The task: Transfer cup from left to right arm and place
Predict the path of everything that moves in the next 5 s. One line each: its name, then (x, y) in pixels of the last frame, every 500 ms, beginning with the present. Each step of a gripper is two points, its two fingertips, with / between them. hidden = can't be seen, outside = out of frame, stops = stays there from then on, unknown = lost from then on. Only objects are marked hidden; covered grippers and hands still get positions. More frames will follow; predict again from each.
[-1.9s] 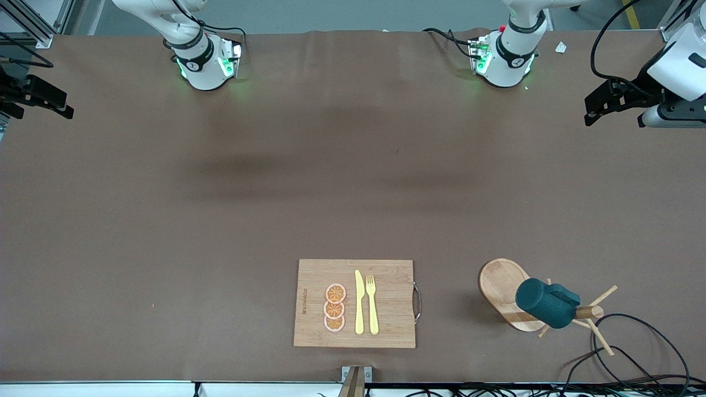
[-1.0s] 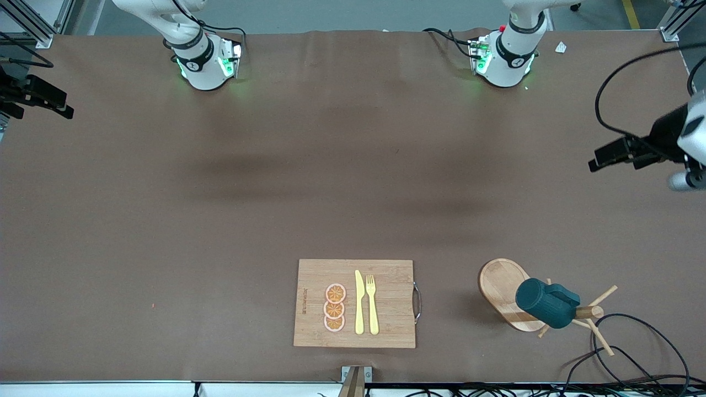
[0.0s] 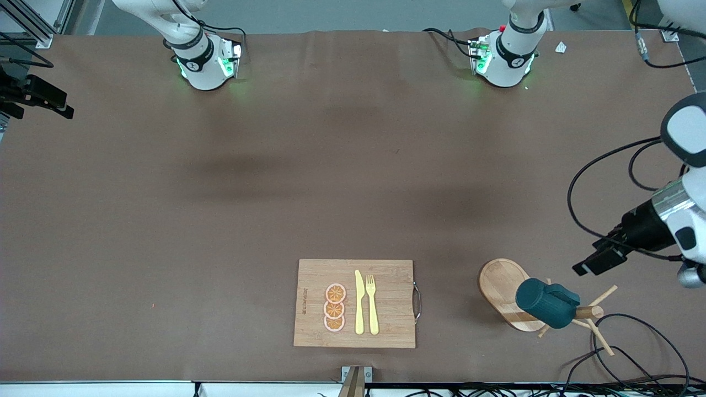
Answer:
dark teal cup: (547, 302) (547, 302) (547, 302) (547, 302) (546, 303) (543, 305) (531, 298) (479, 273) (407, 241) (363, 223) (334, 215)
robot's left gripper: (578, 270)/(597, 248) (579, 314)/(583, 283) (571, 321)/(571, 288) (547, 318)/(549, 286) (541, 317)/(543, 287) (542, 317)/(542, 290) (535, 312)/(535, 283) (478, 285)/(483, 257) (392, 243)/(409, 221) (339, 219)/(362, 205) (316, 207)/(341, 201)

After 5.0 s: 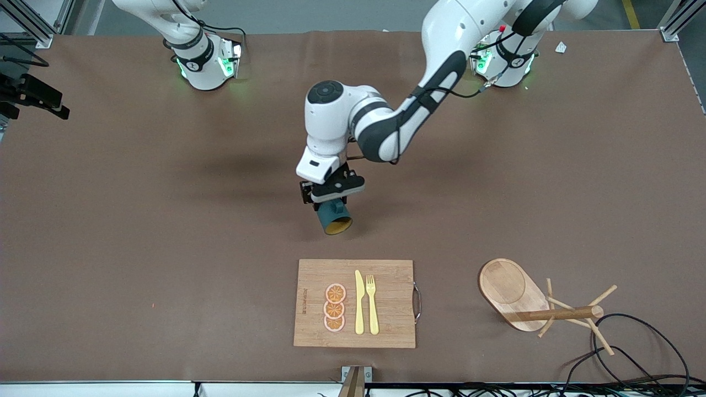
dark teal cup: (334, 215) (326, 217) (318, 218) (310, 218) (310, 212) stops
robot's left gripper: (316, 207)/(342, 201) (303, 207)/(329, 205) (298, 213)/(323, 216) (301, 214)/(324, 218) (298, 199)/(325, 204) (290, 173)/(319, 175) (296, 159)/(328, 157) (334, 188)/(367, 179) (419, 233)/(448, 212) (498, 248)/(530, 224) (559, 233)/(597, 215)
robot's right gripper: (19, 115)/(66, 115) (18, 116)/(65, 116) (20, 118)/(66, 118) (20, 119)/(66, 120) (29, 131)/(74, 131) (63, 166)/(103, 168) (159, 174)/(192, 188) (227, 177)/(254, 195) (266, 182)/(290, 199) (279, 192)/(301, 209) (293, 197)/(305, 204)

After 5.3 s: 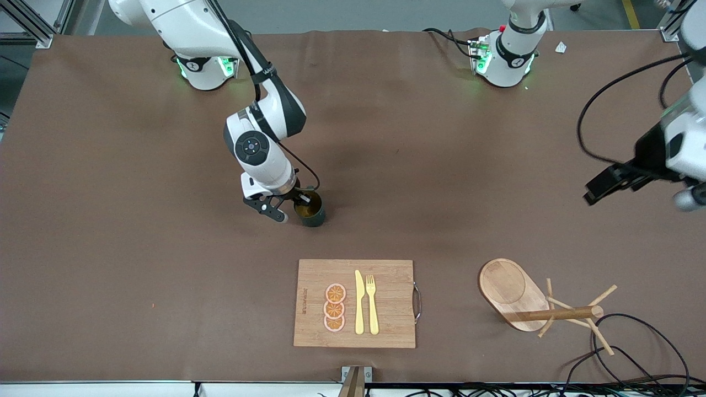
dark teal cup: (309, 208) (271, 209) (228, 210) (177, 210) (168, 208) (164, 206) stops
robot's left gripper: (591, 199)/(631, 186) (615, 138)/(663, 133) (592, 128)/(640, 125) (591, 119)/(639, 119) stops
robot's right gripper: (299, 201)/(300, 201) (277, 205)/(279, 204) (212, 216)/(213, 215) (161, 220)/(162, 218) (154, 218)/(155, 217) (156, 214)/(157, 213) (146, 213)/(147, 212) (143, 217)/(152, 207) (121, 220)/(145, 197) (82, 199)/(117, 187) (56, 172)/(96, 166)

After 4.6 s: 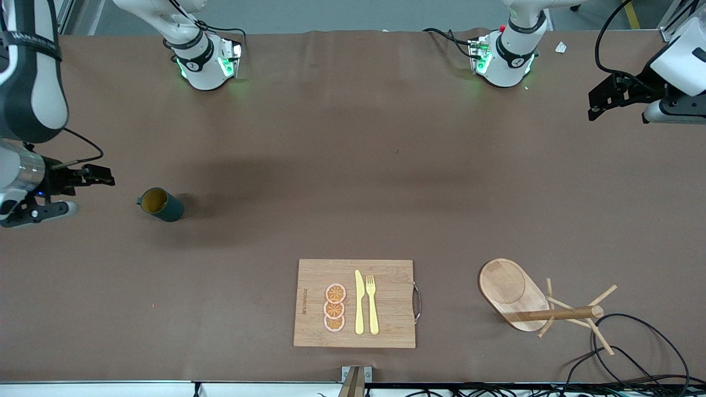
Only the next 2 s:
robot's right gripper: (75, 191)/(112, 182) (50, 168)/(91, 164) (40, 162)/(83, 158) (33, 149)/(77, 145) (30, 135)/(75, 130)

